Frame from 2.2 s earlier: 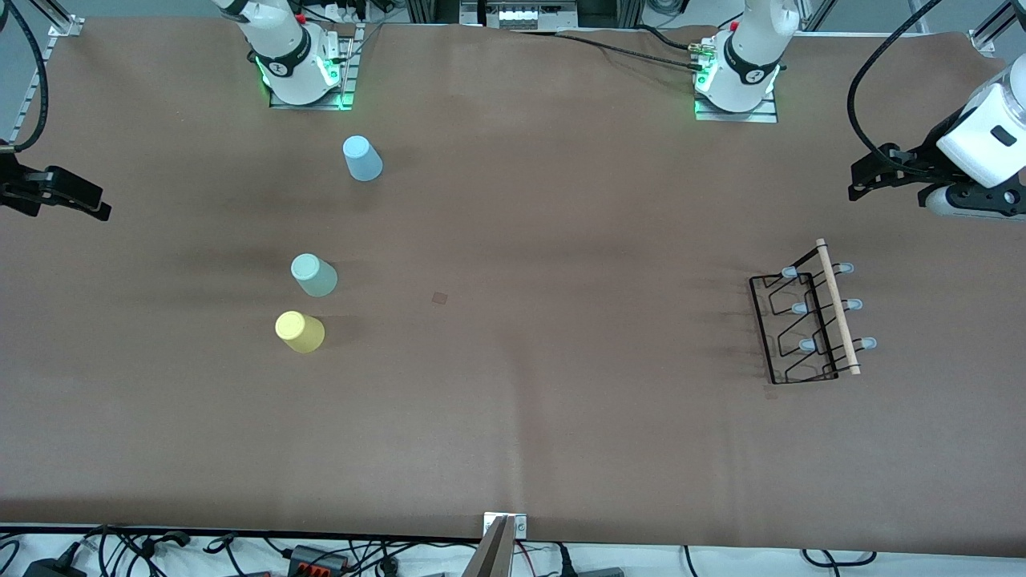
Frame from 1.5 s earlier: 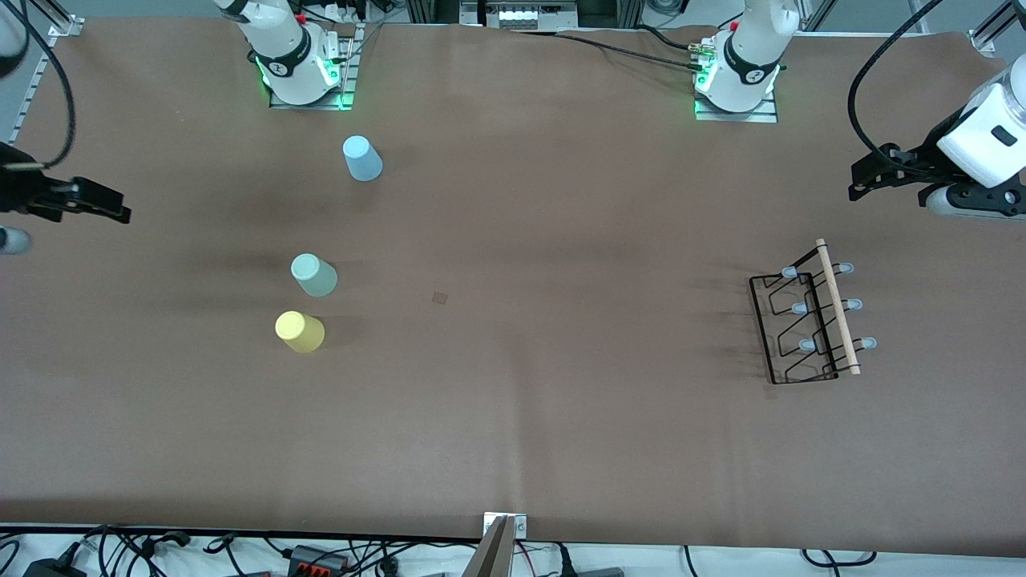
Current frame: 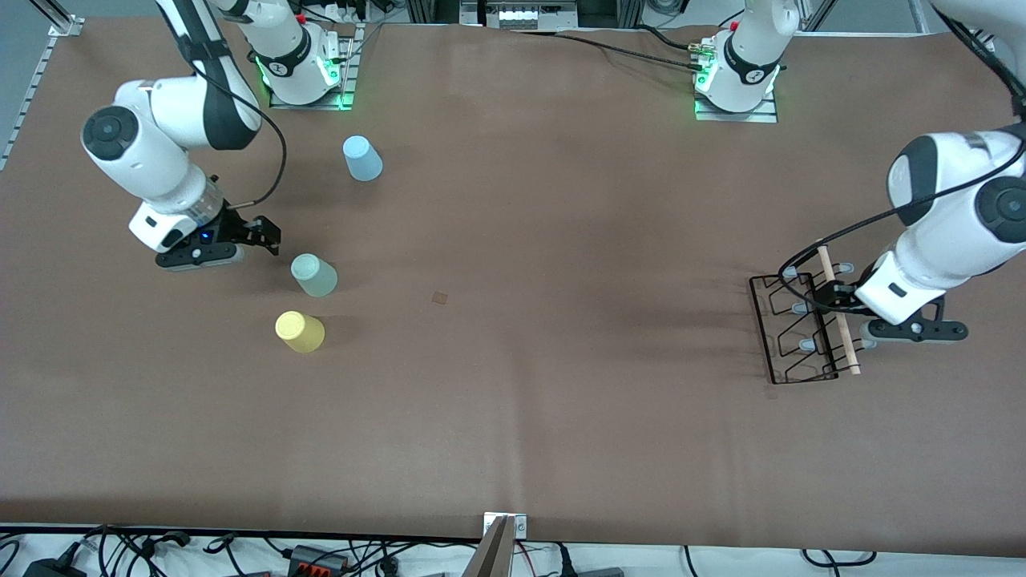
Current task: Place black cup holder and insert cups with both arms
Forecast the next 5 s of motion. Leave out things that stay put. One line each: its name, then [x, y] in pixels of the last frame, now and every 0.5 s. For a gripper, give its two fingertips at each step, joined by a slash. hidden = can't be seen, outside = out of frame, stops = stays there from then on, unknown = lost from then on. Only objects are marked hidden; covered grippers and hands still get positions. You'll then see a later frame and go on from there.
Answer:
black wire cup holder with wooden handle: [810, 317] [808, 319] [807, 321] [744, 306] [645, 279] [545, 253] [519, 250] stops
pale green cup: [314, 274] [314, 274] [314, 274] [314, 275] [314, 276] [314, 277] [314, 279] [304, 277] [331, 257] [443, 211] [463, 210]
robot's left gripper: [824, 309]/[875, 310] [826, 317]/[844, 317] [834, 322]/[843, 322] [764, 304]/[773, 305] [603, 254]/[612, 255] [526, 237]/[534, 237] [515, 239]/[524, 240] [544, 235]/[584, 236] [709, 229]/[770, 227] [849, 237]/[913, 238] [880, 236]/[942, 241]
robot's right gripper: [227, 259]/[273, 253] [246, 266]/[290, 259] [251, 266]/[295, 260] [263, 273]/[306, 272] [276, 272]/[318, 275] [286, 270]/[327, 273] [290, 270]/[327, 273] [288, 269]/[317, 271] [287, 249]/[320, 253] [426, 193]/[457, 205] [470, 189]/[499, 202]

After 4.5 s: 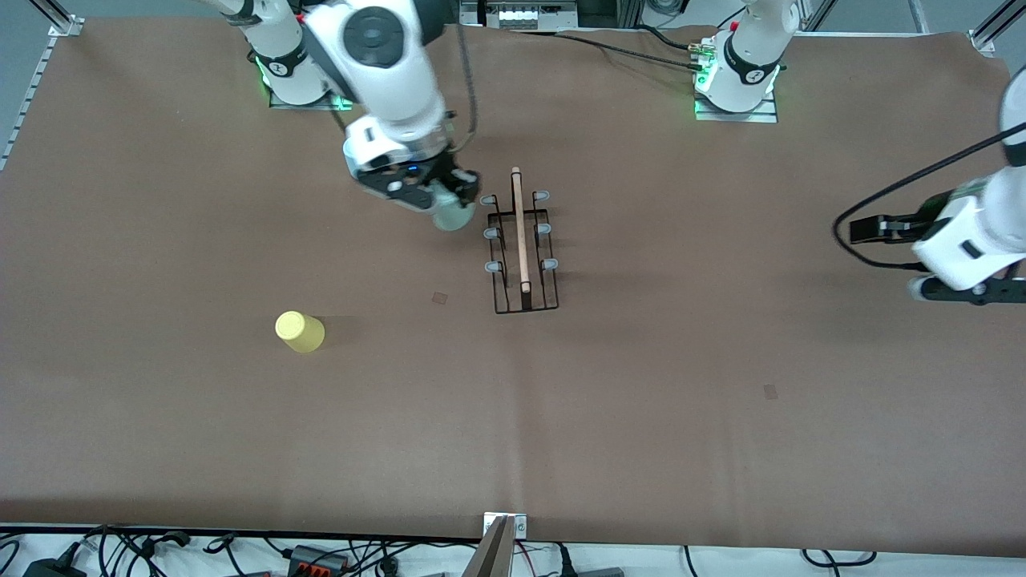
pale green cup: [451, 208] [464, 210] [478, 212] [489, 213] stops
yellow cup: [300, 332] [300, 332] [300, 332] [300, 332] [300, 332] [300, 332] [301, 333] [297, 337] [314, 323] [397, 285] [474, 263]
robot's left gripper: [854, 236]/[917, 237] [882, 236]/[945, 240] [873, 200]/[938, 205] [864, 203]/[930, 210] stops
robot's right gripper: [433, 191]/[464, 203] [470, 190]/[499, 202] [471, 188]/[503, 201] [414, 213]/[459, 227] [264, 284]/[312, 288] [267, 320]/[312, 317] [273, 326]/[317, 323] [281, 331]/[312, 327] [277, 323]/[310, 318] [389, 264]/[424, 269] [460, 248]/[492, 256]

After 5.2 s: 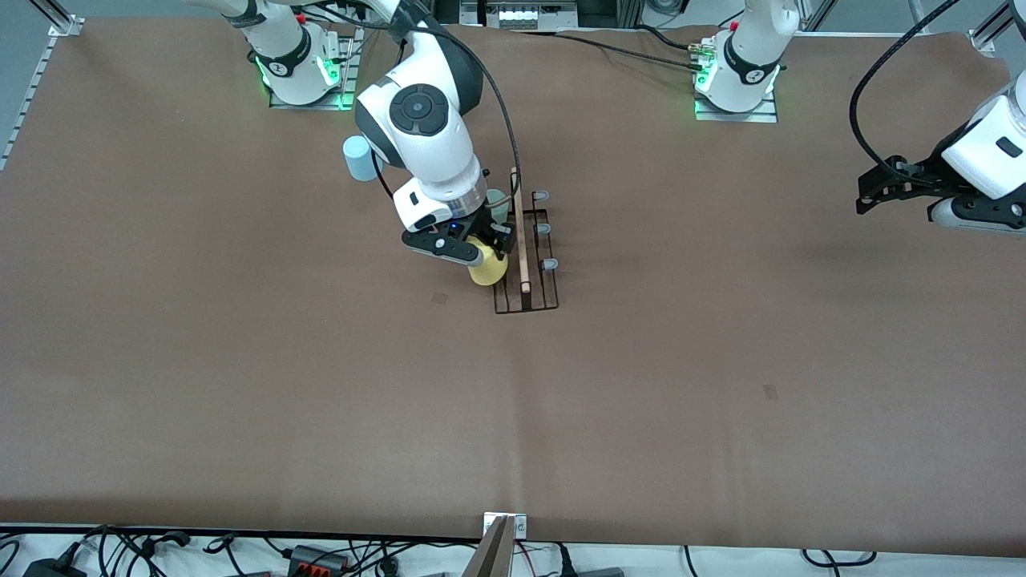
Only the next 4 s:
robot's right gripper: [468, 248]/[500, 256] [470, 252]/[512, 263] [320, 267]/[371, 278] [101, 245]/[159, 256] [1, 174]/[68, 187] [30, 189]/[95, 198] [49, 209]/[114, 215] [63, 213]/[129, 217] [62, 213]/[127, 217]

